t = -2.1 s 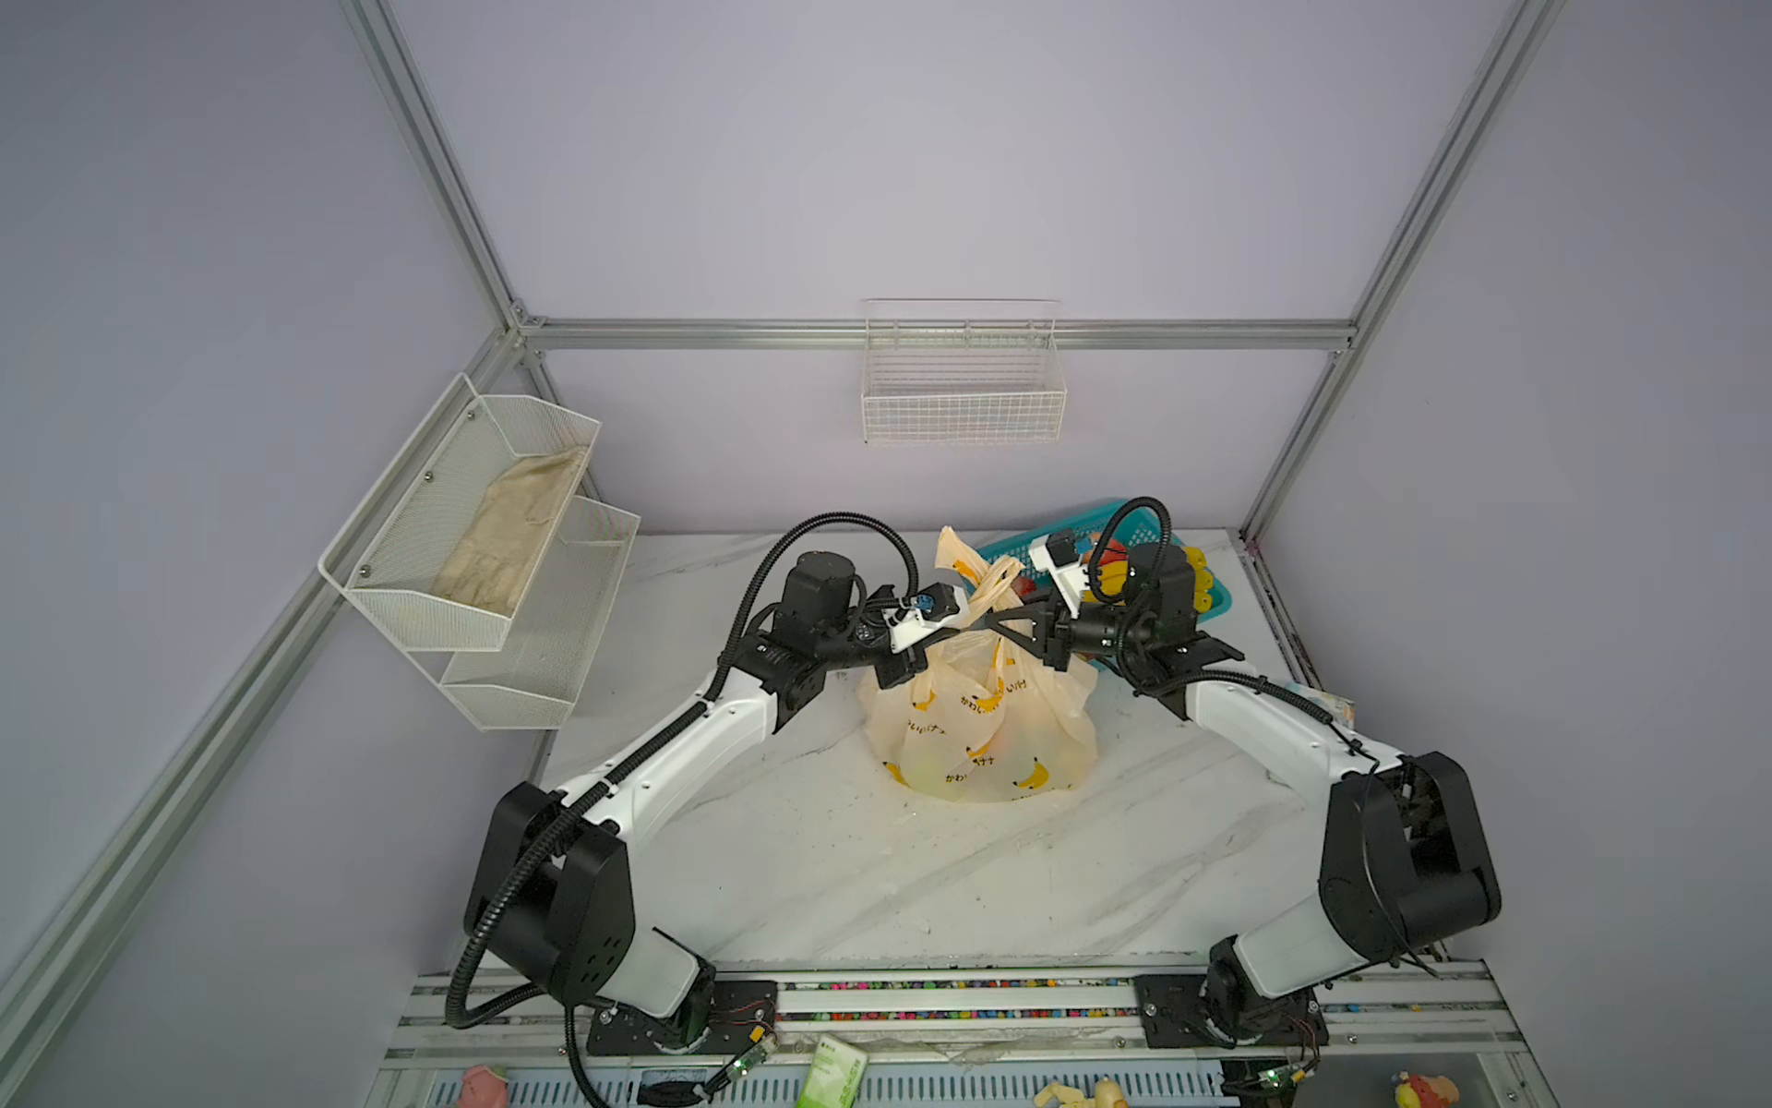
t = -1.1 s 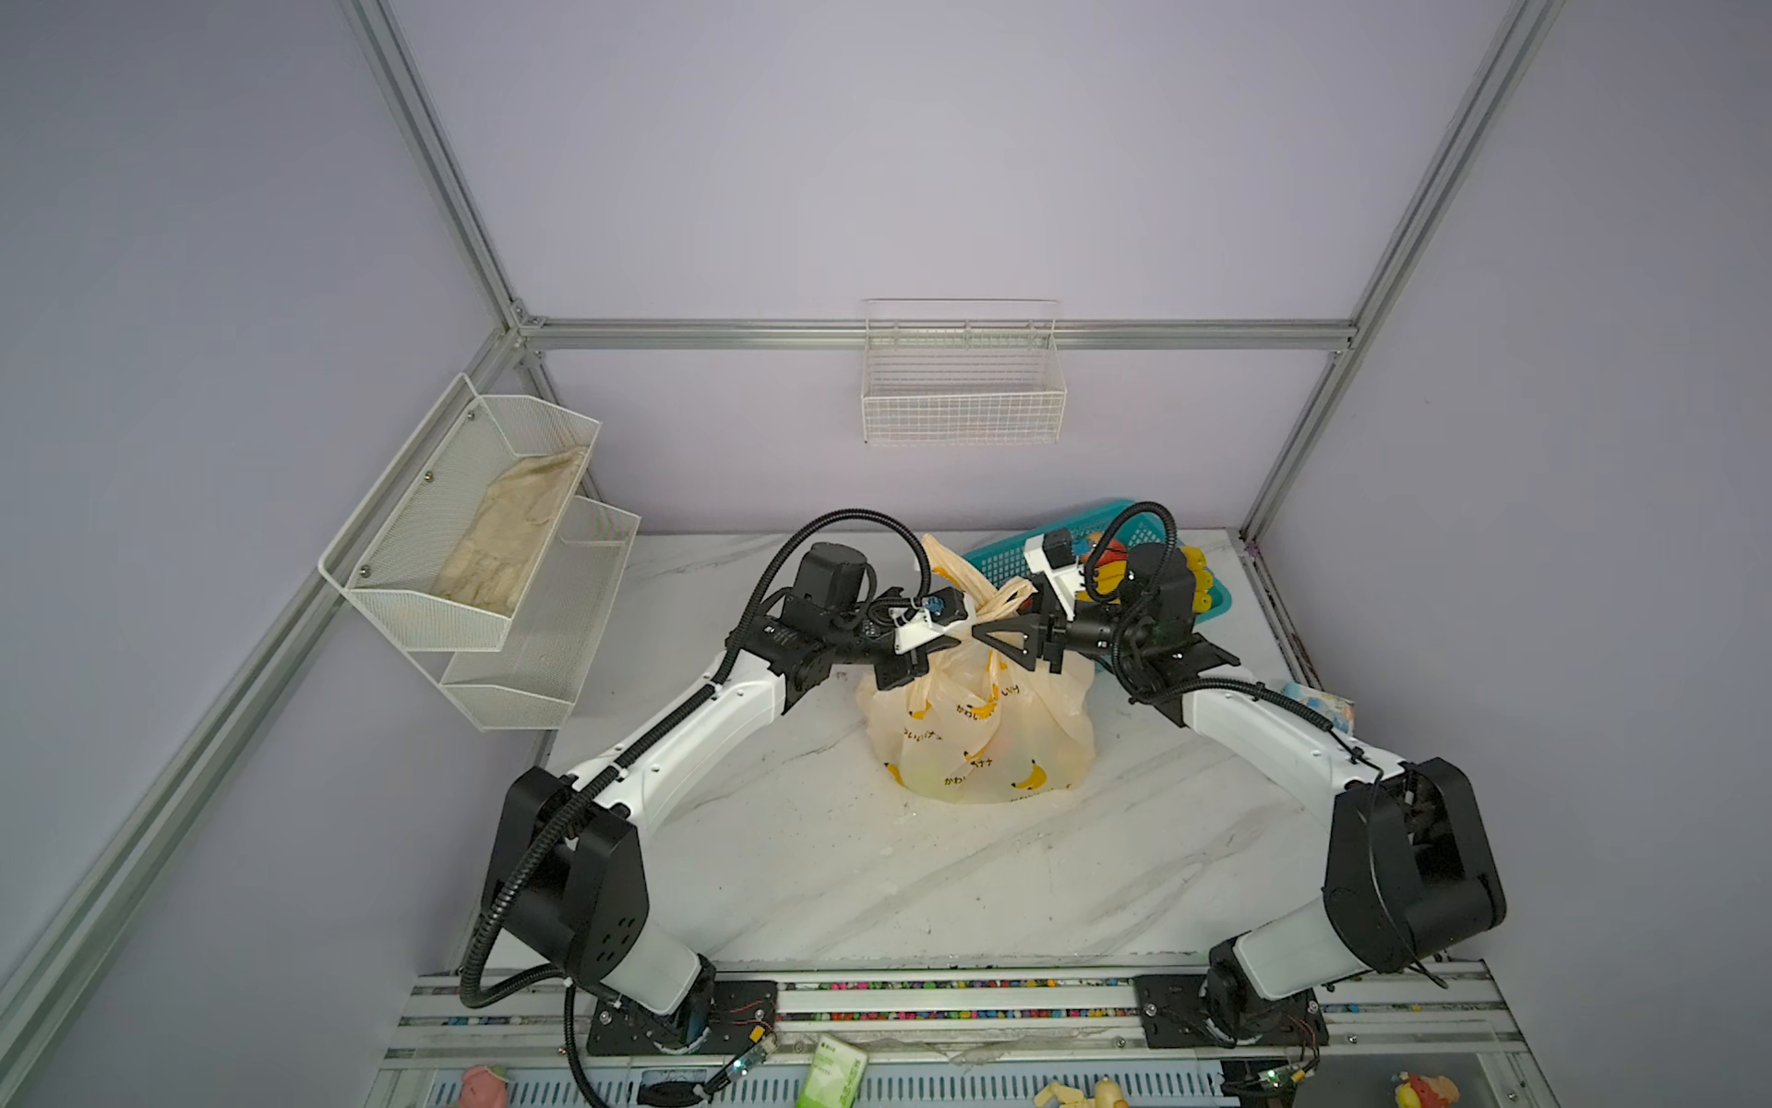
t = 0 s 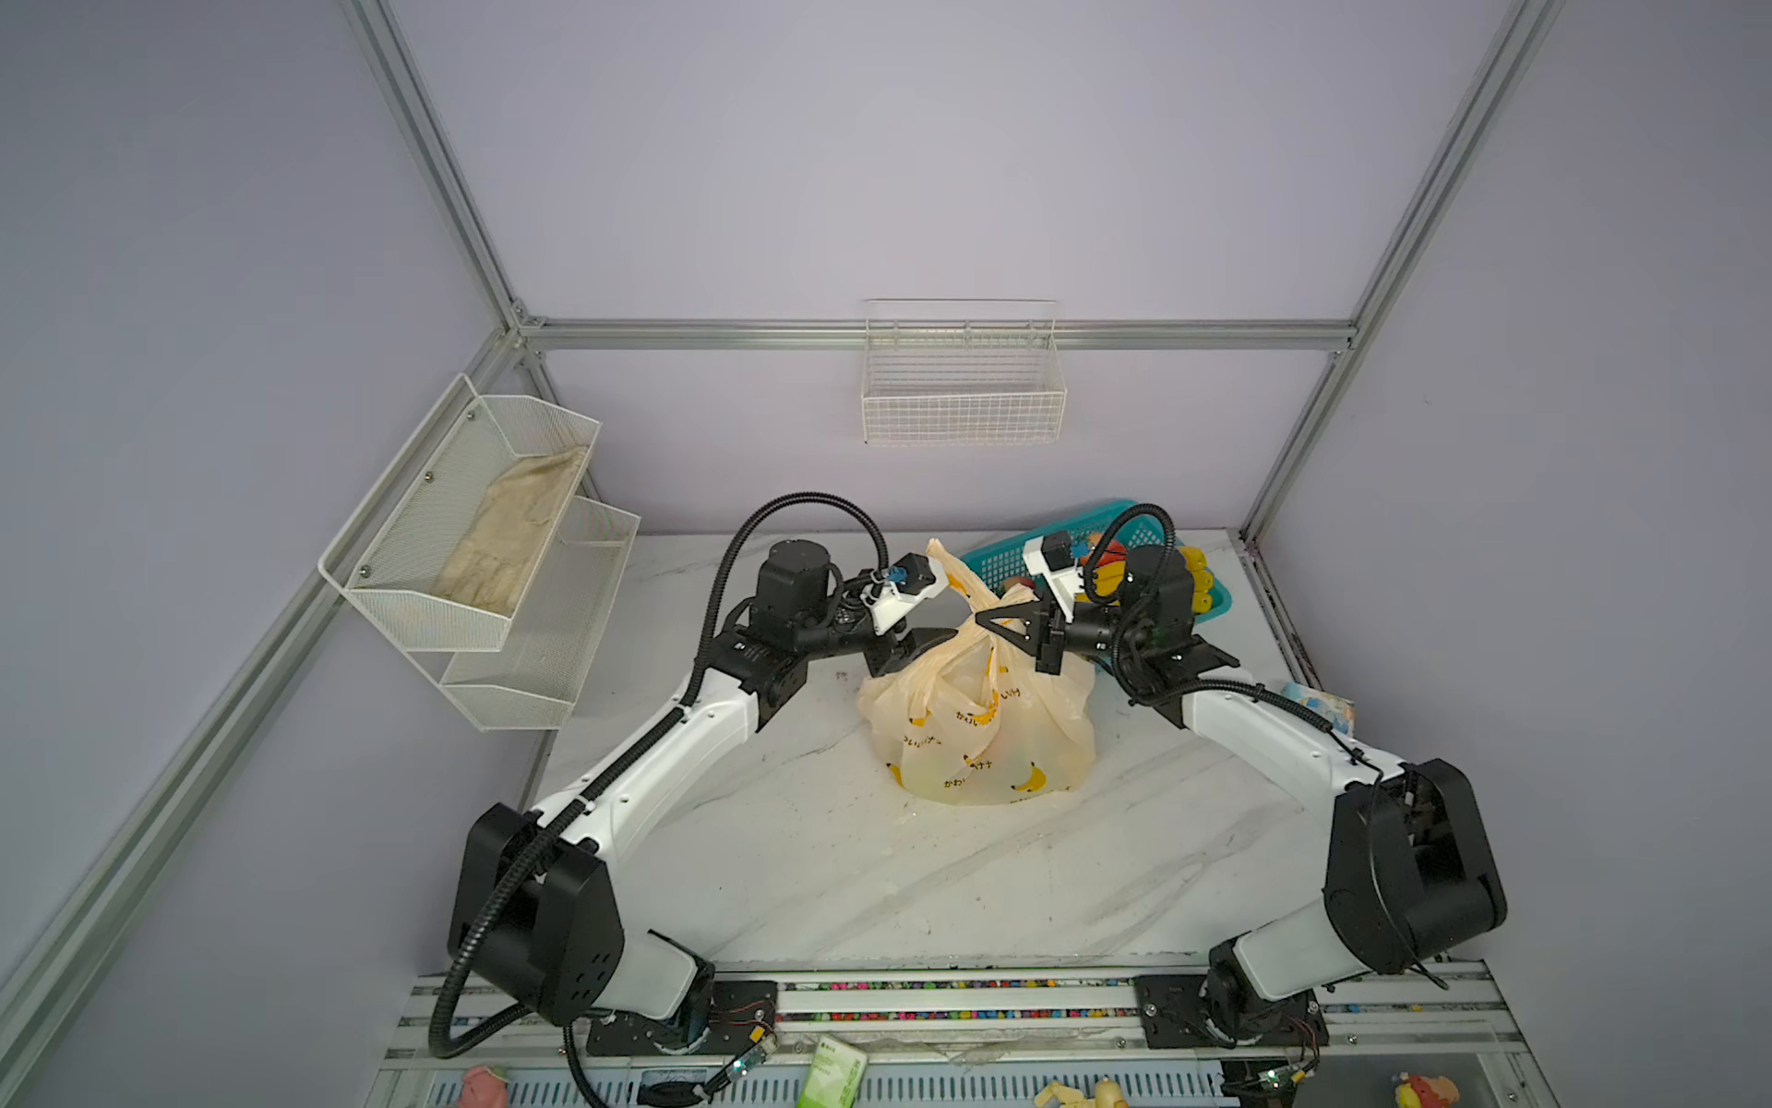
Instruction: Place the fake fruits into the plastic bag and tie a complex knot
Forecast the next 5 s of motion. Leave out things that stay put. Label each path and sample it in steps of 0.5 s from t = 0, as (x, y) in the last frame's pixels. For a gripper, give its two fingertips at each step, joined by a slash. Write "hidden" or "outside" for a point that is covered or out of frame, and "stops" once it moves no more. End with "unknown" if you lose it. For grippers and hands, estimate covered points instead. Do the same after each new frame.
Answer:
robot's left gripper: (940, 591)/(956, 631) (943, 561)/(966, 600) (962, 569)/(962, 570) (973, 632)/(974, 633) (976, 637)/(976, 639) (973, 646)/(974, 648) (973, 652)/(973, 654) (974, 655)/(974, 657) (972, 664)/(973, 666) (962, 631)/(977, 680) (942, 606)/(968, 665)

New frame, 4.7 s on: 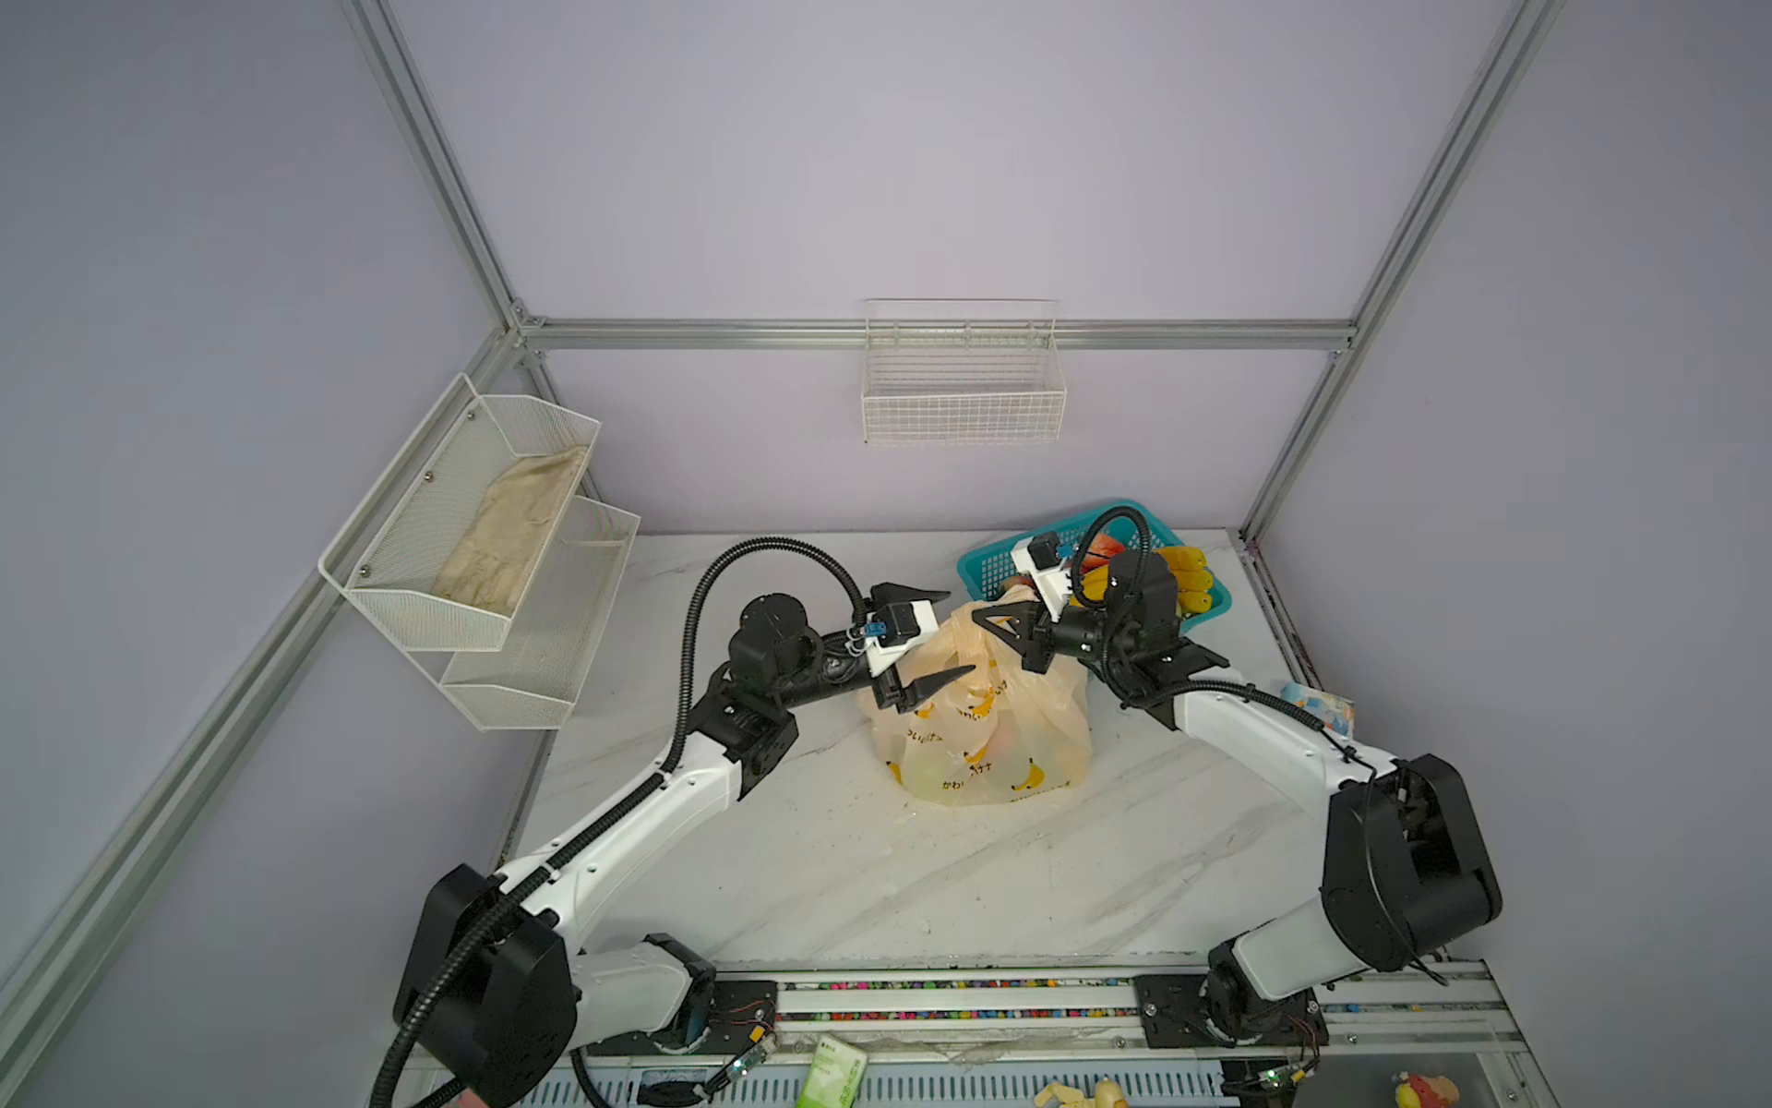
robot's left gripper: (949, 598)/(972, 664) (946, 606)/(970, 658) (966, 618)/(975, 638) (966, 614)/(967, 616) (960, 612)/(961, 614) (963, 614)/(963, 616) (964, 616)/(964, 617) (956, 605)/(963, 629) (940, 619)/(951, 645) (975, 655)/(983, 677) (951, 640)/(970, 687)
robot's right gripper: (974, 616)/(975, 615) (975, 611)/(976, 610) (975, 612)/(976, 611) (977, 607)/(978, 605) (974, 632)/(990, 604) (962, 640)/(977, 611) (959, 625)/(964, 615) (965, 621)/(966, 619) (970, 608)/(971, 607) (952, 614)/(953, 613) (933, 630)/(933, 628)

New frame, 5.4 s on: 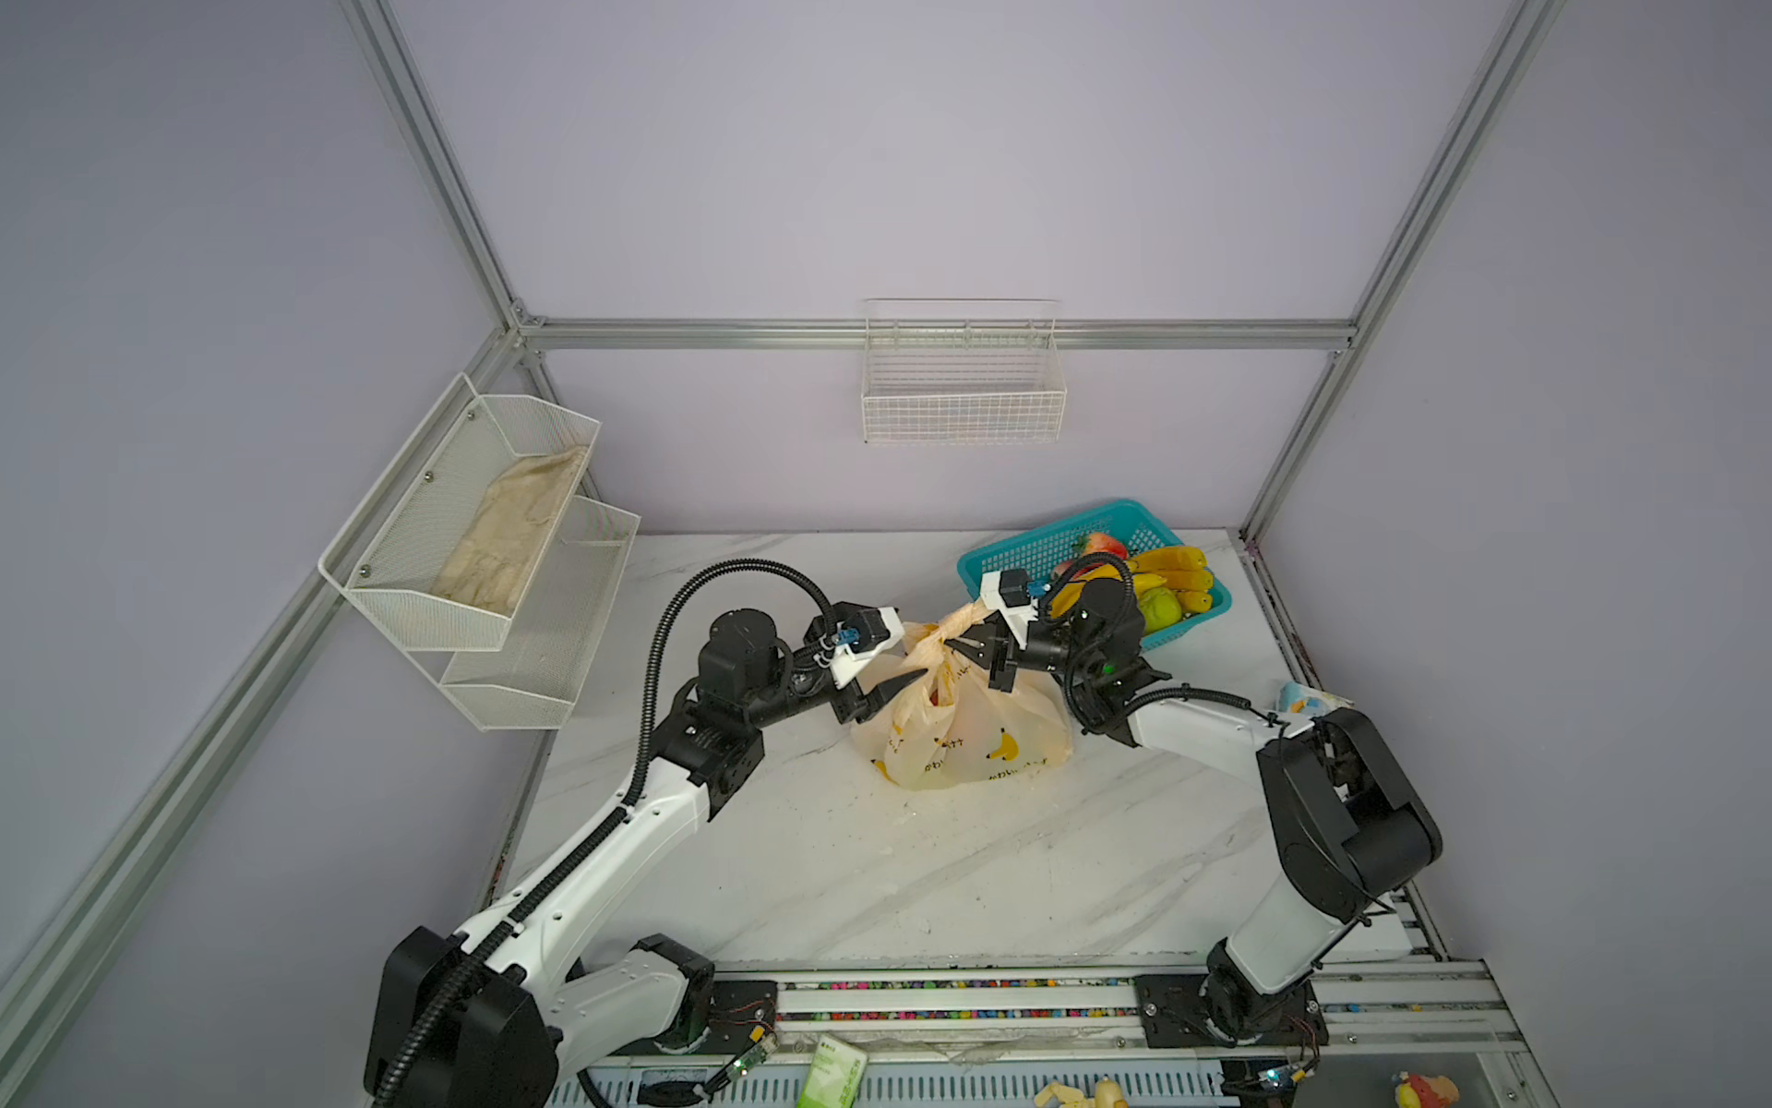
robot's left gripper: (898, 614)/(924, 668) (876, 630)/(894, 674) (901, 624)/(911, 656) (907, 641)/(907, 642) (905, 632)/(906, 634) (910, 633)/(911, 634) (912, 633)/(912, 635) (912, 633)/(912, 634) (912, 633)/(912, 634) (891, 617)/(892, 618) (849, 620)/(849, 621)
robot's right gripper: (931, 635)/(932, 632) (925, 642)/(925, 640) (922, 645)/(923, 643) (922, 646)/(922, 644) (940, 653)/(959, 611) (990, 645)/(1015, 608) (986, 647)/(996, 627) (987, 641)/(997, 623) (992, 630)/(997, 622) (1025, 635)/(1027, 634) (1062, 672)/(1064, 672)

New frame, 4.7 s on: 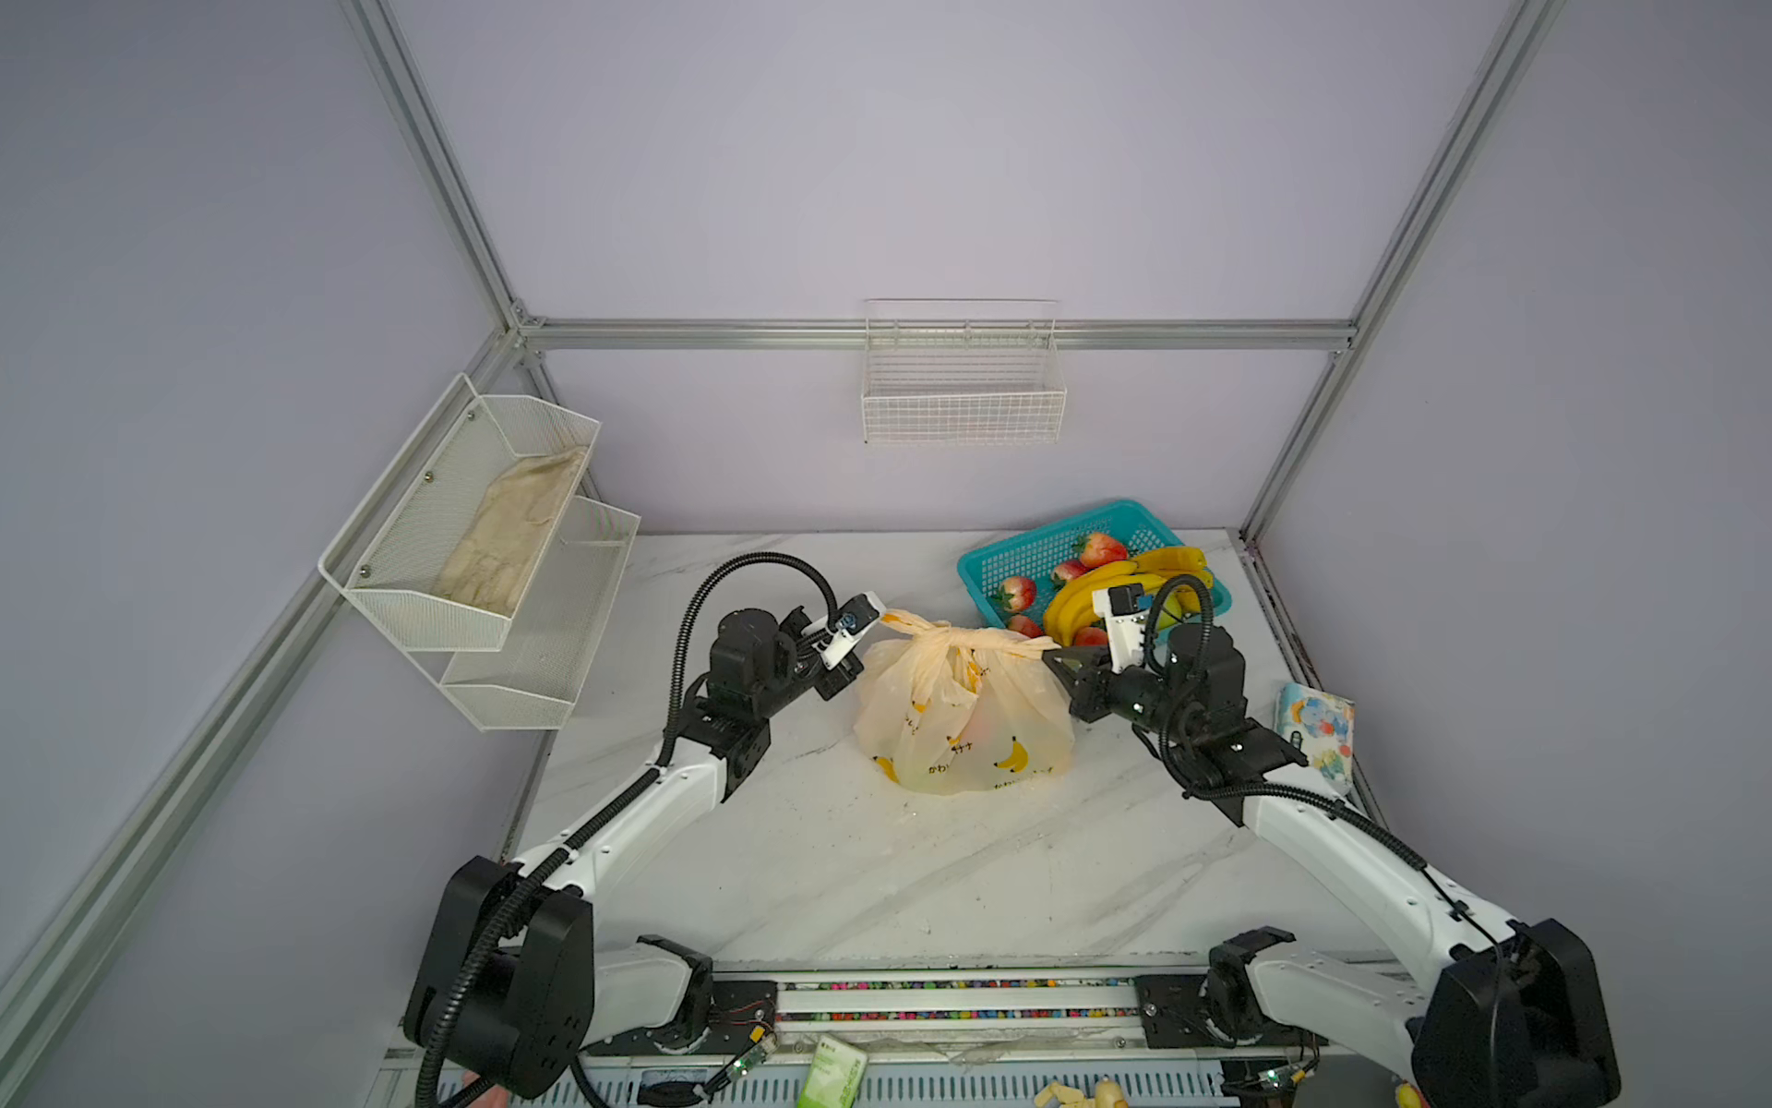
cream plastic bag with banana print: (961, 706) (961, 709) (969, 717) (969, 718) (969, 720) (967, 720) (962, 718) (955, 718) (938, 721) (925, 720) (922, 720)
robot's left gripper: (866, 615)/(867, 616) (830, 625)/(832, 626) (792, 628)/(793, 628) (811, 595)/(865, 606) (864, 649)/(891, 648) (883, 638)/(885, 638) (859, 603)/(860, 603) (823, 632)/(824, 632) (786, 618)/(788, 618) (792, 653)/(793, 652) (735, 626)/(793, 623)
robot's right gripper: (1048, 653)/(1049, 652) (1065, 678)/(1067, 678) (1086, 687)/(1087, 687) (1080, 685)/(1081, 685) (1079, 683)/(1080, 683) (1079, 684)/(1080, 684) (1080, 673)/(1081, 673) (1066, 695)/(1068, 695) (1040, 687)/(1041, 687) (1064, 711)/(1065, 711) (1101, 637)/(1143, 632)

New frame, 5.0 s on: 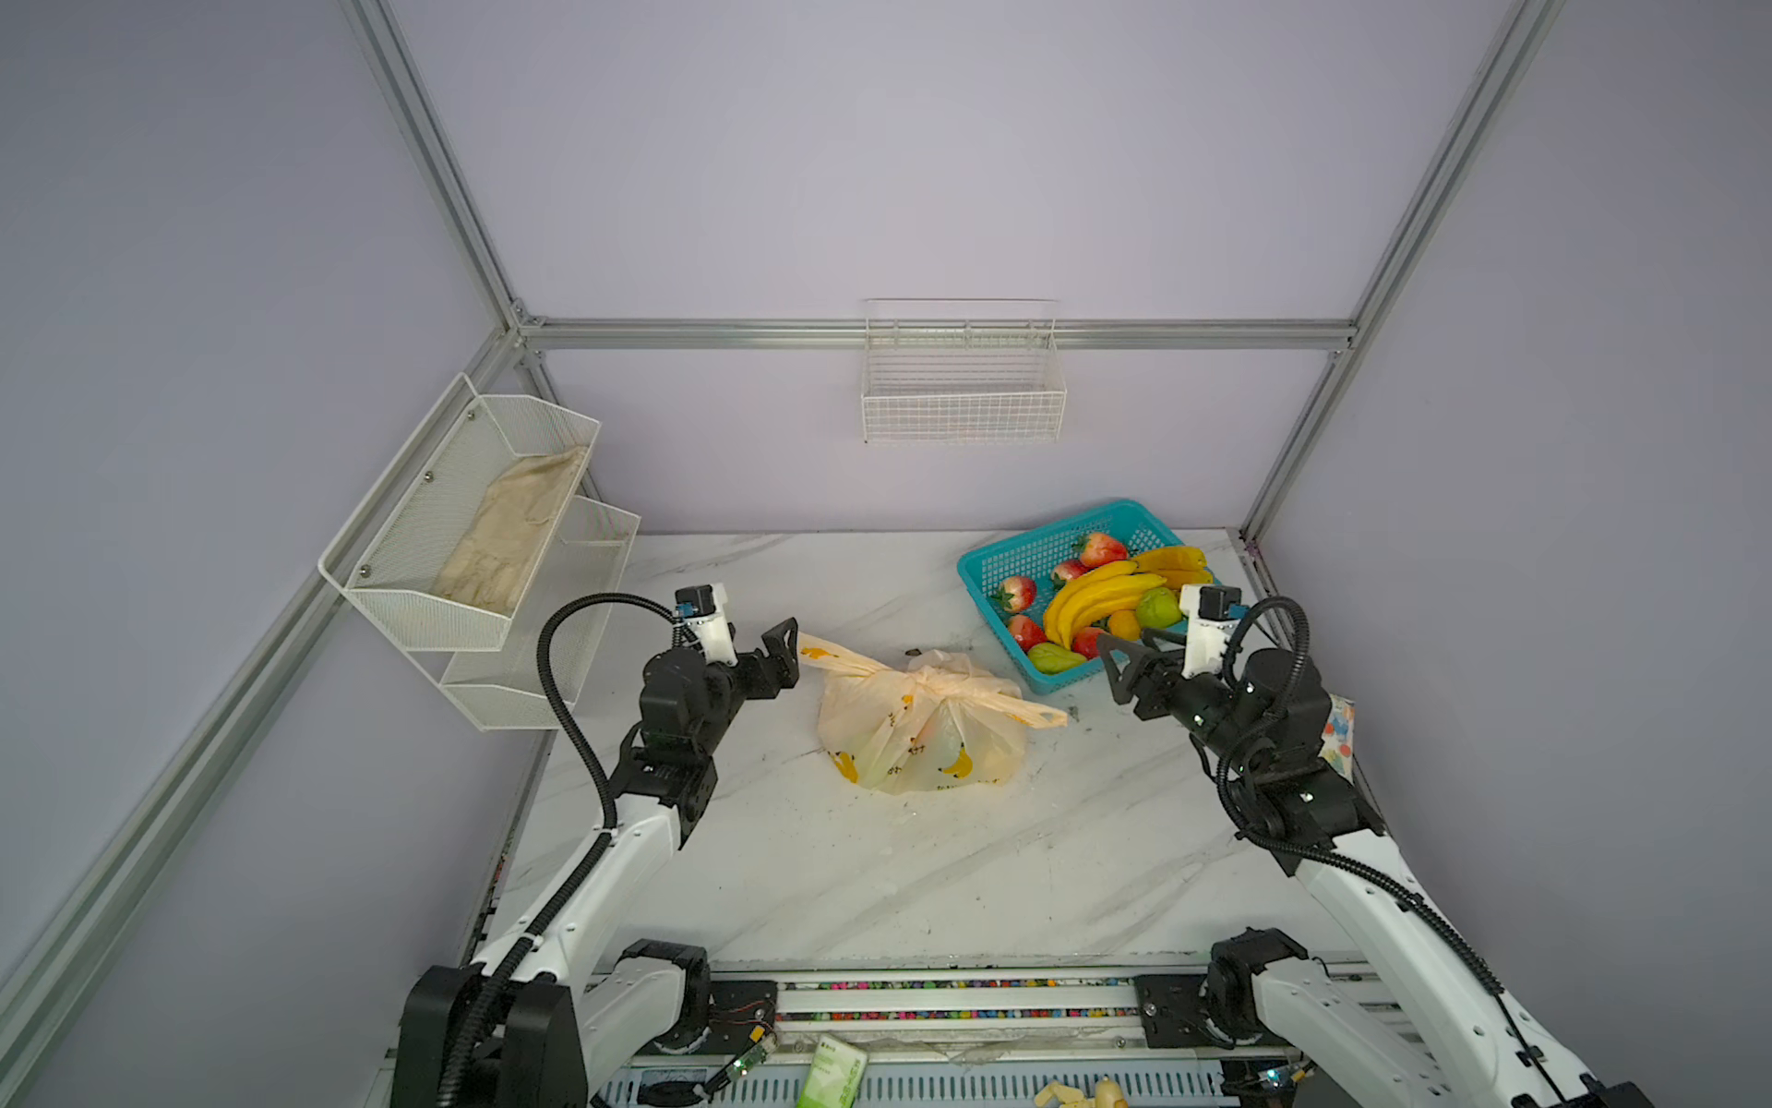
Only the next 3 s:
robot's left gripper: (735, 626)/(793, 623) (658, 668)/(734, 654) (659, 684)/(731, 674) (676, 696)/(744, 691) stops
robot's right gripper: (1101, 637)/(1143, 632) (1127, 616)/(1193, 627) (1116, 642)/(1182, 652) (1133, 629)/(1199, 640) stops

